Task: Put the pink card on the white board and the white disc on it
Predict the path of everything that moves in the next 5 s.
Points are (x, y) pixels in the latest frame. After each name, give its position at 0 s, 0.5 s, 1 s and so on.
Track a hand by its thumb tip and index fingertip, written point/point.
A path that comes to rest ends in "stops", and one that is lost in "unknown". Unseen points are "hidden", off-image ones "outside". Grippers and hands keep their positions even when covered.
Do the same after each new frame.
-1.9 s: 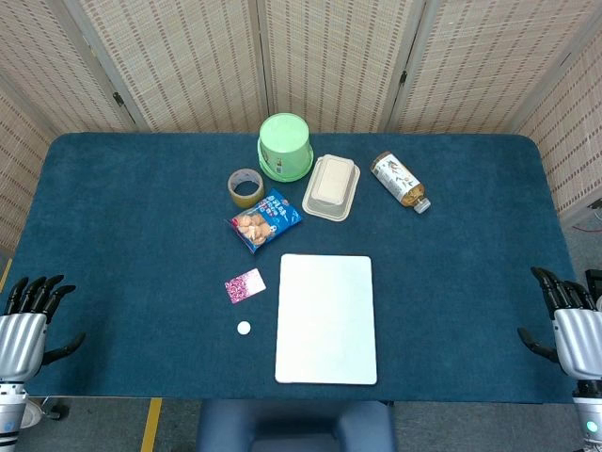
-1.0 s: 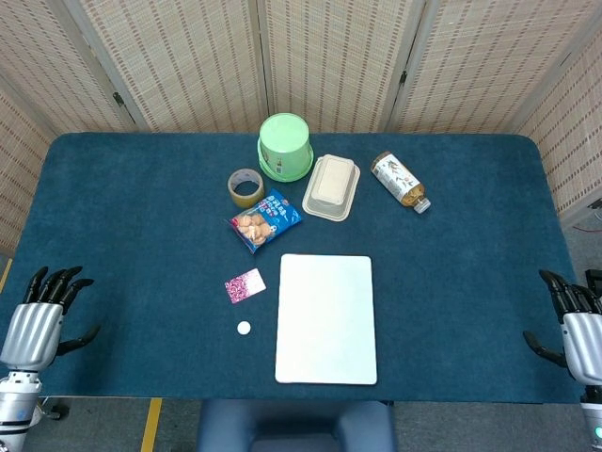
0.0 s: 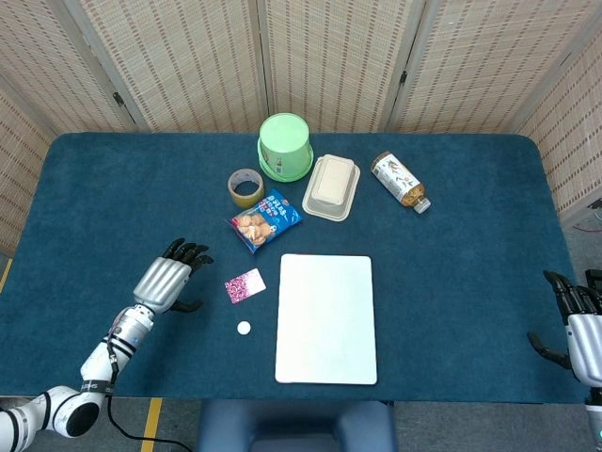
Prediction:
pink patterned card: (245, 285) (245, 285) (245, 285) (245, 285) (244, 283) (243, 282) (243, 282) (244, 283) (269, 292) (297, 305) (320, 314)
left robot hand: (201, 302)/(213, 261) (230, 310)/(245, 268) (243, 307)/(254, 268) (245, 300)/(251, 266) (240, 299)/(246, 266) (238, 299)/(243, 265) (239, 299)/(245, 266) (240, 299)/(246, 268) (263, 305)/(271, 276) (290, 318)/(301, 288) (305, 326)/(324, 295)
right robot hand: (529, 333)/(544, 271) (532, 334)/(548, 273) (534, 335)/(550, 274) (537, 337)/(554, 275) (535, 337)/(552, 276) (537, 337)/(554, 276) (537, 337)/(554, 276) (537, 338)/(554, 277) (538, 339)/(555, 278) (540, 339)/(558, 279) (542, 340)/(560, 279)

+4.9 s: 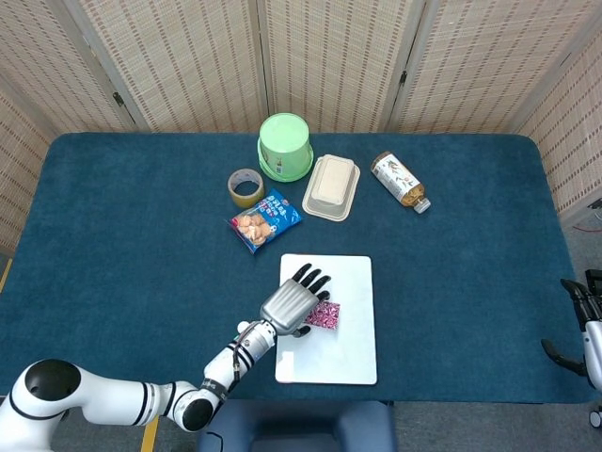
small white disc: (244, 328) hidden hidden (244, 328) (244, 328) (248, 328) (273, 324) (311, 321) (325, 316) stops
left robot hand: (309, 328)/(328, 297) (289, 321)/(305, 290) (261, 329)/(276, 302) (243, 334)/(256, 311) (242, 336)/(252, 314) (246, 335)/(256, 313) (271, 331)/(283, 309) (308, 328)/(322, 305) (322, 324)/(337, 301) (312, 315)/(328, 284) (240, 287)/(251, 250)
right robot hand: (543, 340)/(562, 280) (539, 338)/(556, 278) (534, 337)/(549, 278) (531, 338)/(546, 278) (532, 339)/(547, 278) (533, 339)/(549, 279) (536, 340)/(552, 280) (542, 341)/(560, 282) (547, 343)/(567, 284) (549, 344)/(569, 285) (541, 340)/(559, 280)

